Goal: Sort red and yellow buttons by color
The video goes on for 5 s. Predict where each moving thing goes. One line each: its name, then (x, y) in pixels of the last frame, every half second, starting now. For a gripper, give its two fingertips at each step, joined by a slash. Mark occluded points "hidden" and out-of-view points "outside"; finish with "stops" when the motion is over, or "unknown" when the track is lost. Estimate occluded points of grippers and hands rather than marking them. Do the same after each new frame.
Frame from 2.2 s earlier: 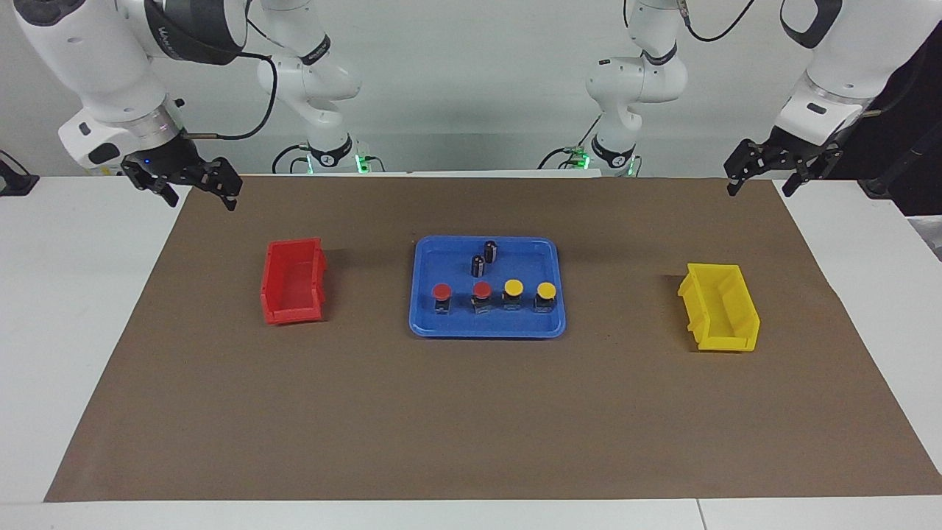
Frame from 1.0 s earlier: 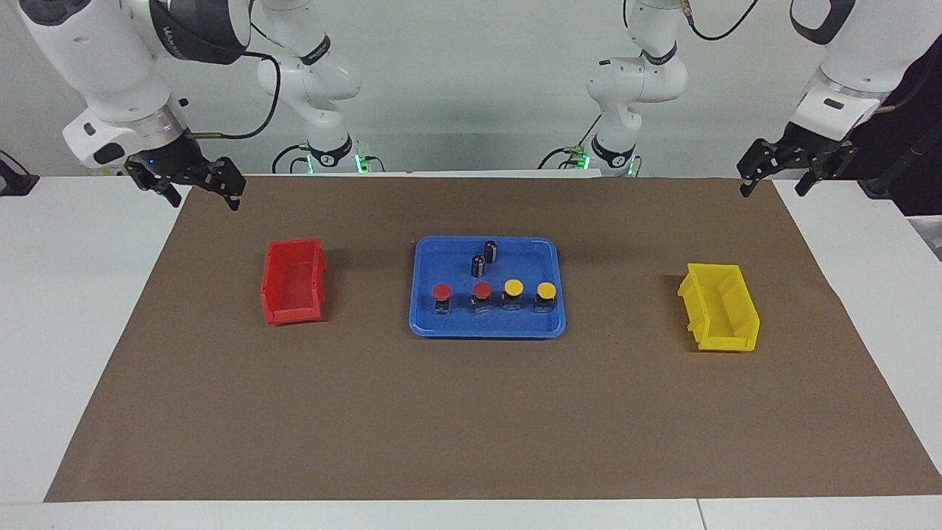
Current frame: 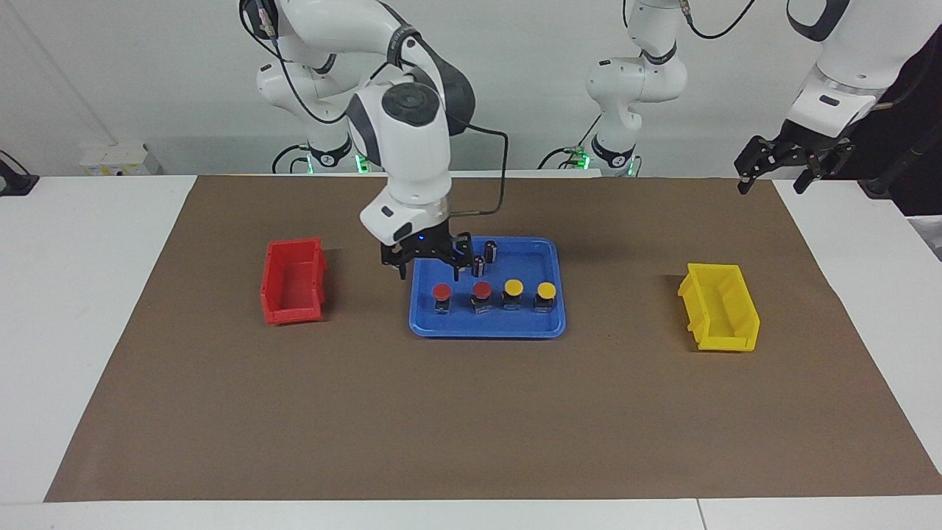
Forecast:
red push button: (442, 299) (442, 299) (442, 299) (434, 297) (348, 270) (297, 261) stops
yellow push button: (545, 297) (545, 297) (545, 297) (545, 297) (545, 297) (545, 297) (545, 297) (545, 297) (545, 297) (556, 293) (631, 280)
robot's left gripper: (746, 191)/(798, 189) (748, 193)/(800, 192) (740, 194)/(790, 194) (739, 194)/(789, 194) (733, 200)/(783, 197) (589, 266)/(631, 261) (551, 286)/(583, 281) (538, 292)/(570, 288) (531, 294)/(562, 289) (537, 299)/(554, 295) (632, 264)/(652, 261)
robot's right gripper: (404, 277)/(452, 279) (426, 292)/(468, 293) (426, 294)/(460, 294) (428, 292)/(445, 293) (321, 259)/(341, 259) (275, 257)/(294, 255) (281, 258)/(298, 256) (283, 262)/(301, 261) (271, 255)/(299, 252) (244, 219)/(281, 214) (298, 223)/(337, 220)

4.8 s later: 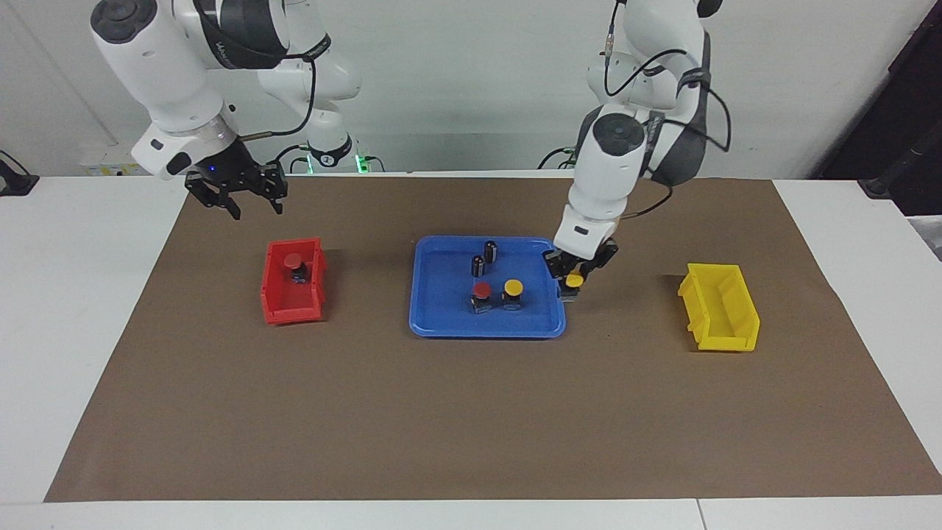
red push button: (481, 297) (481, 297) (481, 297) (481, 297) (468, 295) (367, 275) (280, 264) (283, 273) (292, 281) (299, 284) (300, 284)
yellow push button: (571, 287) (702, 271) (737, 278) (722, 285) (715, 290) stops
robot's left gripper: (563, 285)/(581, 281) (697, 261)/(717, 260) (735, 273)/(754, 272) (718, 281)/(736, 280) (706, 288)/(723, 287) (703, 291)/(726, 289) (725, 285)/(751, 283) (684, 275)/(728, 269) (517, 264)/(557, 255) (485, 284)/(520, 274) (498, 294)/(530, 284)
robot's right gripper: (239, 216)/(278, 211) (406, 243)/(444, 242) (451, 287)/(486, 288) (467, 292)/(499, 292) (469, 295)/(491, 295) (397, 282)/(418, 282) (262, 260)/(282, 257) (269, 269)/(289, 267) (279, 279)/(297, 276) (284, 283)/(308, 279) (238, 269)/(270, 263)

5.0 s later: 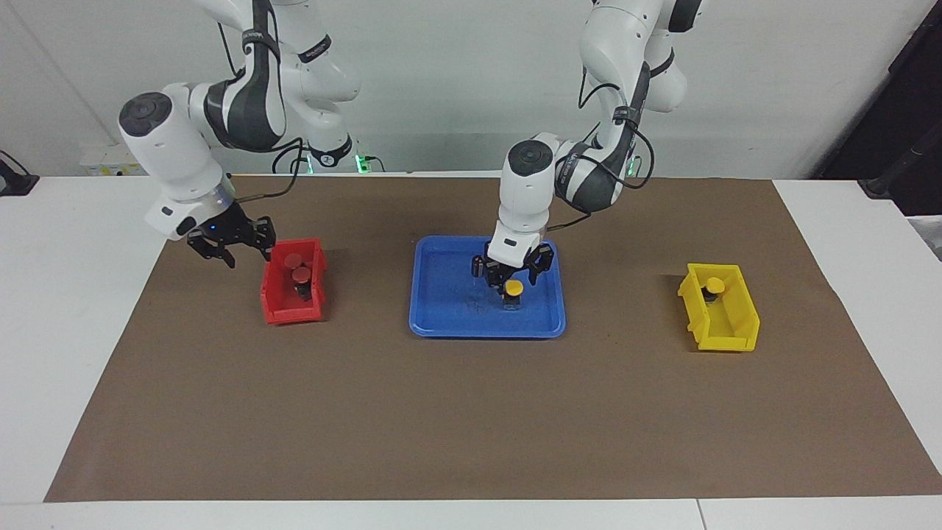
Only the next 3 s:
yellow push button: (512, 294) (516, 297) (596, 291) (714, 299) (736, 310) (729, 316) (727, 317)
robot's left gripper: (498, 294)/(529, 285) (505, 296)/(521, 291) (571, 285)/(590, 281) (726, 295)/(746, 292) (735, 305)/(754, 303) (727, 314)/(745, 312) (721, 315)/(751, 311)
robot's right gripper: (234, 266)/(267, 260) (196, 205)/(250, 199) (181, 188)/(236, 184) (173, 192)/(229, 190) (164, 192)/(218, 193) (174, 193)/(227, 195) (176, 194)/(229, 195)

